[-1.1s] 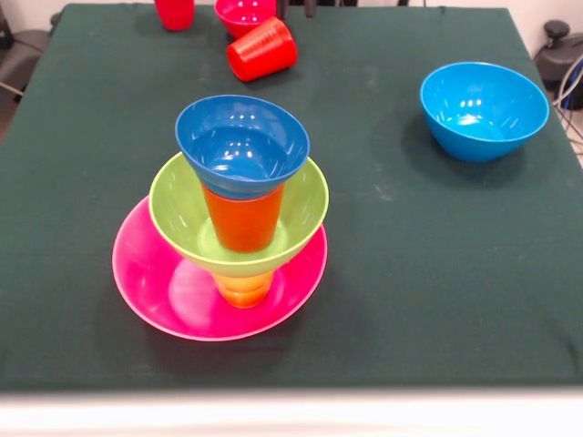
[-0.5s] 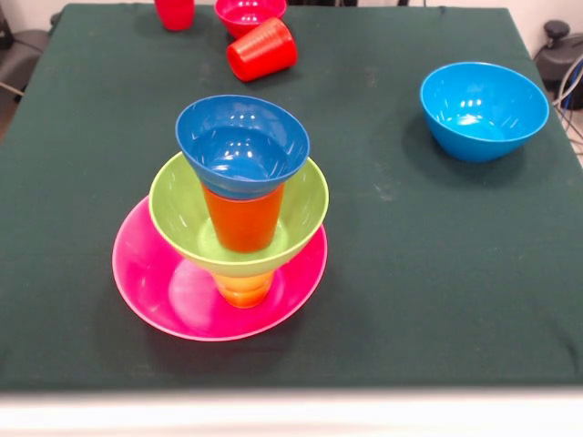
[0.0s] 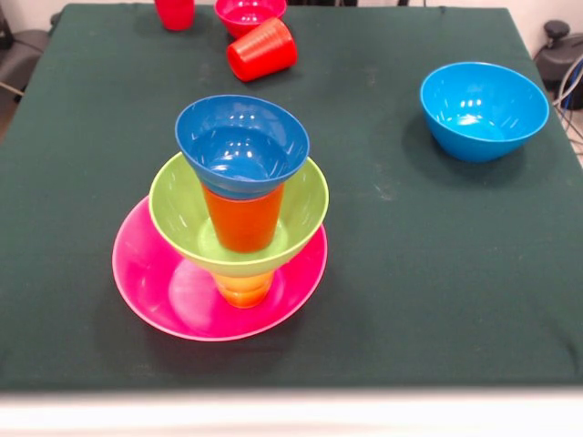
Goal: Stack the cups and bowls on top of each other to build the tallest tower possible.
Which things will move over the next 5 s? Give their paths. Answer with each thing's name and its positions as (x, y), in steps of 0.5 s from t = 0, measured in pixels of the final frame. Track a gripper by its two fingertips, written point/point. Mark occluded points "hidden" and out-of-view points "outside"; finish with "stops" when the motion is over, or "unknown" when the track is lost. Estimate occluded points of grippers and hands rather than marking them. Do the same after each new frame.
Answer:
black gripper: outside outside outside (239, 7)/(272, 17) (237, 11)/(269, 20) (242, 11)/(274, 20) (256, 12)/(287, 21) (261, 17)/(292, 27) (260, 26)/(291, 36) (261, 35)/(291, 44) (260, 38)/(290, 46)

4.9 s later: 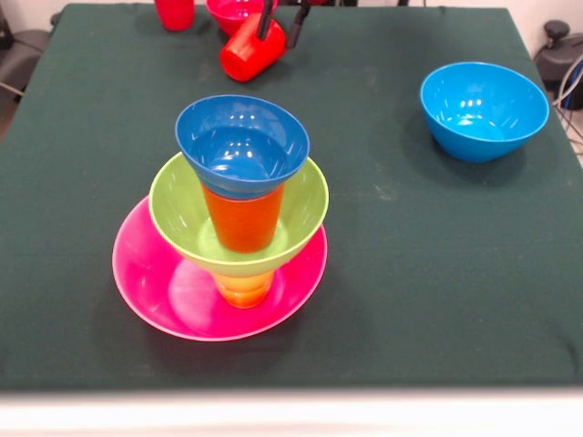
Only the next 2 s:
red plastic cup: (253, 47) (250, 42) (250, 39) stops

